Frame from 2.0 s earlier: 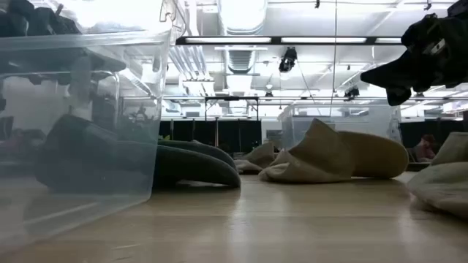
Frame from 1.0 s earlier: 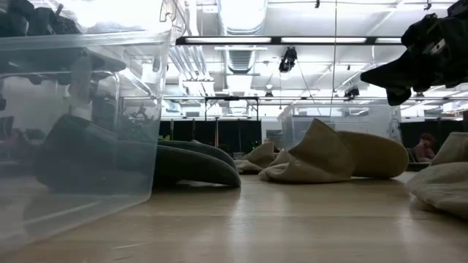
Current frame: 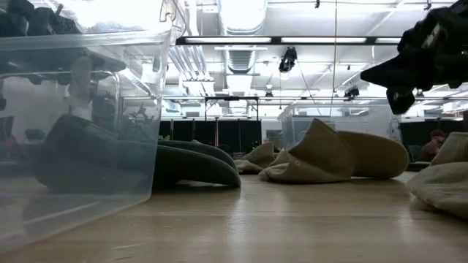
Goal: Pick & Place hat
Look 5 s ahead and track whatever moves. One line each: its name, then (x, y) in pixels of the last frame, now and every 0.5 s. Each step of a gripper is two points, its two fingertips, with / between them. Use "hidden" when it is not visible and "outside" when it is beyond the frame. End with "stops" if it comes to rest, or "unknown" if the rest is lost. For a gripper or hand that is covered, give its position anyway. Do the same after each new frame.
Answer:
tan baseball cap: (452, 178) (452, 178) (452, 178) (452, 178) (452, 178) (452, 178) (452, 178) (452, 178) (454, 169) (430, 129) (400, 82)
right gripper: (361, 75)/(361, 77) (359, 76)/(360, 79) (377, 69)/(373, 77) (402, 44)/(415, 68) (428, 18)/(457, 58) (419, 55)/(452, 89) (417, 87)/(449, 118) (425, 110)/(446, 139) (436, 111)/(450, 131) (422, 85)/(433, 98) (401, 53)/(409, 62)

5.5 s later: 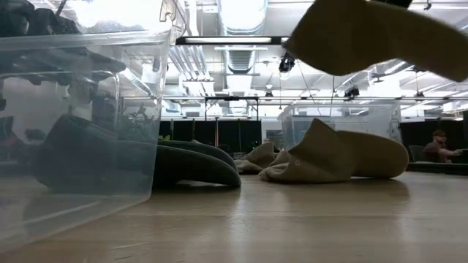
tan baseball cap: (369, 35) (343, 45) (332, 51) (327, 87) (327, 114) (325, 128) (322, 140) stops
right gripper: (380, 22)/(385, 25) (359, 33)/(362, 35) (346, 37)/(349, 38) (336, 69)/(339, 69) (328, 95)/(331, 95) (325, 103)/(328, 103) (322, 94)/(326, 94) (313, 59)/(317, 58) (323, 25)/(331, 30) (338, 21)/(352, 21) (352, 12)/(364, 31)
left gripper: (126, 65)/(125, 68) (126, 65)/(125, 68) (126, 65)/(125, 68) (126, 65)/(125, 68) (126, 65)/(125, 68) (126, 65)/(125, 68) (126, 65)/(125, 68) (126, 65)/(125, 68) (125, 59)/(124, 62) (122, 36)/(121, 39) (118, 23)/(117, 25)

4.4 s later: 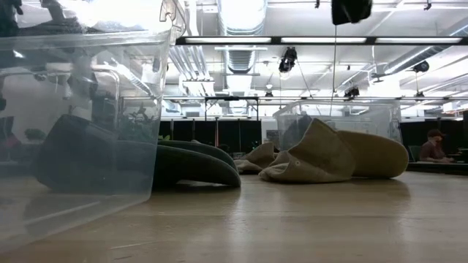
tan baseball cap: (334, 154) (334, 154) (334, 154) (334, 154) (334, 154) (334, 154) (334, 154) (334, 155) (333, 155) (328, 141) (307, 95)
right gripper: (335, 25)/(350, 21) (352, 4)/(362, 23) (354, 45)/(370, 64) (356, 85)/(379, 105) (366, 85)/(378, 94) (378, 98)/(386, 102) (382, 118)/(391, 122) (380, 130)/(387, 134) (377, 142)/(384, 147) (370, 131)/(375, 135) (346, 90)/(350, 93)
left gripper: (123, 39)/(122, 42) (118, 23)/(118, 26) (115, 19)/(115, 22) (112, 15)/(112, 18) (112, 14)/(111, 17) (112, 14)/(111, 17) (112, 14)/(111, 17) (113, 15)/(112, 18) (113, 15)/(113, 18) (115, 18)/(114, 21) (116, 19)/(115, 22)

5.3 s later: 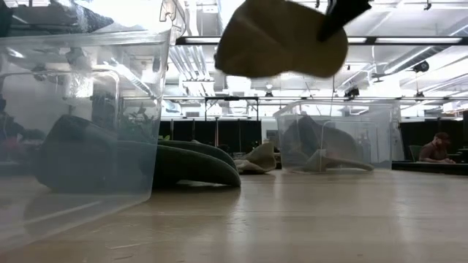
tan baseball cap: (281, 39) (310, 42) (322, 67) (326, 92) (331, 102) (334, 111) (330, 120) (326, 129) (324, 134) stops
right gripper: (318, 38)/(322, 41) (337, 37)/(341, 39) (347, 58)/(351, 59) (352, 76)/(355, 79) (347, 68)/(350, 76) (339, 57)/(342, 71) (313, 40)/(318, 54) (288, 23)/(294, 38) (258, 28)/(267, 44) (226, 66)/(240, 80) (214, 97)/(228, 106)
left gripper: (116, 20)/(115, 23) (116, 20)/(115, 23) (116, 20)/(115, 23) (116, 20)/(115, 23) (116, 20)/(115, 23) (115, 18)/(115, 21) (115, 12)/(115, 16) (114, 5)/(115, 10) (113, 1)/(115, 7) outside outside

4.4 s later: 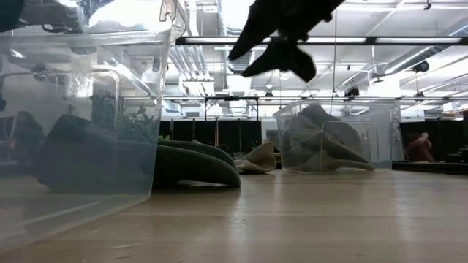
dark green baseball cap: (128, 159) (128, 159) (128, 159) (125, 158) (122, 158) (124, 145) (132, 115) (133, 43) (111, 6) (59, 2) (41, 27)
right gripper: (229, 59)/(242, 75) (216, 91)/(231, 101) (203, 123)/(219, 127) (202, 133)/(214, 136) (200, 142)/(208, 145) (201, 134)/(206, 136) (205, 97)/(210, 99) (201, 42)/(206, 44) outside outside outside

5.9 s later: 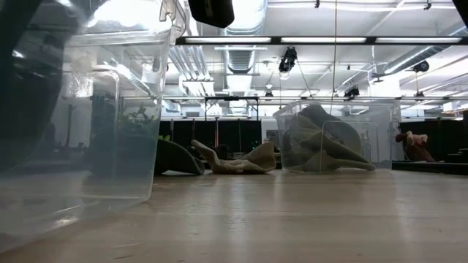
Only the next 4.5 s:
right gripper: (143, 4)/(154, 15) outside (167, 11)/(175, 29) (176, 65)/(186, 77) (183, 111)/(194, 117) (178, 126)/(189, 128) (190, 72)/(197, 87) outside outside outside
left gripper: outside outside outside outside outside outside outside (150, 89)/(130, 91) (148, 113)/(128, 115) (150, 131)/(130, 133)

